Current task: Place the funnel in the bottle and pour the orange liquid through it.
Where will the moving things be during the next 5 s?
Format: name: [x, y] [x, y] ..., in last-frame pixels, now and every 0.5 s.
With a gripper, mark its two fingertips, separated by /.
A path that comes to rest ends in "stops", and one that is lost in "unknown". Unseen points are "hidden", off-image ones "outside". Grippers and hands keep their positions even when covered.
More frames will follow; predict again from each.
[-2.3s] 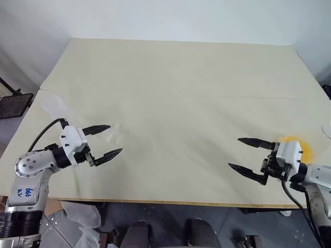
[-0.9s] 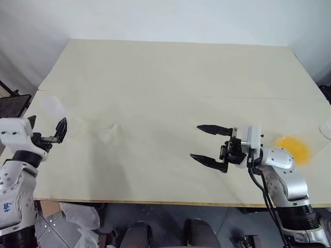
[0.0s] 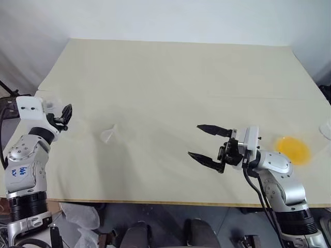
frosted plastic conical flask: [64, 117] [122, 117] [180, 120] [188, 125] stops
small clear funnel: [113, 134] [113, 134] [113, 134] [113, 134] [113, 134] [113, 134] [113, 134] [113, 134] [113, 134] [113, 134] [96, 120]
left gripper: [43, 103]/[71, 104] [115, 99]/[134, 109] [187, 101]/[197, 120] [199, 106]/[206, 127] [194, 100]/[200, 123] [141, 96]/[154, 116] [74, 125]/[97, 138] [71, 141]/[94, 150] [90, 135]/[108, 140] [108, 129]/[118, 131] [102, 120]/[105, 121]
right gripper: [197, 126]/[188, 152] [228, 132]/[214, 156] [258, 139]/[237, 160] [258, 138]/[235, 158] [252, 134]/[230, 154] [227, 130]/[211, 153] [205, 132]/[196, 157] [203, 133]/[195, 159] [207, 132]/[197, 157] [210, 131]/[199, 156] [213, 130]/[201, 154]

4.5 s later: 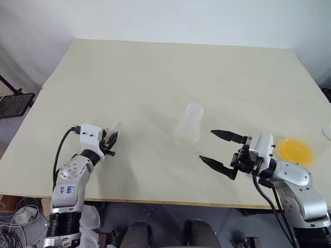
small clear funnel: [113, 134] [96, 120] [131, 115] [165, 109] [192, 105] stops
large clear juice bottle: [307, 141] [307, 141] [307, 141] [307, 141] [307, 141] [307, 141] [307, 141] [307, 140] [308, 140] [309, 140] [301, 126]
left gripper: [108, 129]/[118, 131] [102, 120]/[105, 121] [134, 115]/[135, 116] [165, 110]/[165, 112] [191, 106]/[189, 109] [192, 85]/[188, 111] [174, 96]/[172, 122] [161, 107]/[163, 131] [162, 107]/[164, 131] stops
right gripper: [210, 131]/[199, 156] [213, 130]/[201, 154] [230, 131]/[212, 151] [246, 131]/[224, 148] [261, 131]/[234, 145] [273, 134]/[244, 147] [307, 141]/[292, 149] [330, 137]/[329, 140] [330, 127]/[324, 130] [330, 118]/[320, 120] [325, 100]/[306, 101]

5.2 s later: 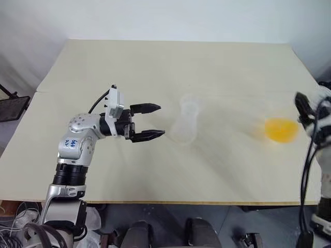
large clear juice bottle: [296, 117] [242, 101] [238, 83] [237, 74] [234, 70] [232, 69] [231, 67] [232, 65] [232, 59] [230, 58] [229, 58]
left gripper: [161, 107]/[165, 132] [158, 111]/[165, 134] [155, 109]/[165, 130] [157, 109]/[168, 131] [159, 110]/[169, 132] [160, 110]/[170, 132] [161, 110]/[172, 132] stops
right gripper: [322, 90]/[297, 92] [251, 77]/[226, 87] [226, 58]/[212, 81] [216, 57]/[209, 83] [208, 62]/[205, 89] [203, 64]/[203, 91] [200, 67]/[203, 93] [201, 68]/[204, 94] [199, 63]/[203, 90] stops

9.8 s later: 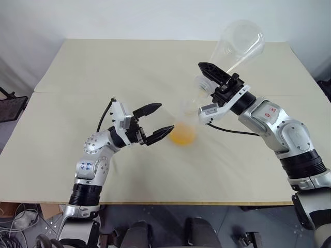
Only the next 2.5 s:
large clear juice bottle: [233, 53] [225, 57] [243, 55] [266, 100] [294, 124] [300, 128]
right gripper: [198, 64]/[205, 92] [192, 67]/[199, 95] [219, 44]/[208, 70] [272, 76]/[250, 87] [320, 100]/[297, 103] outside

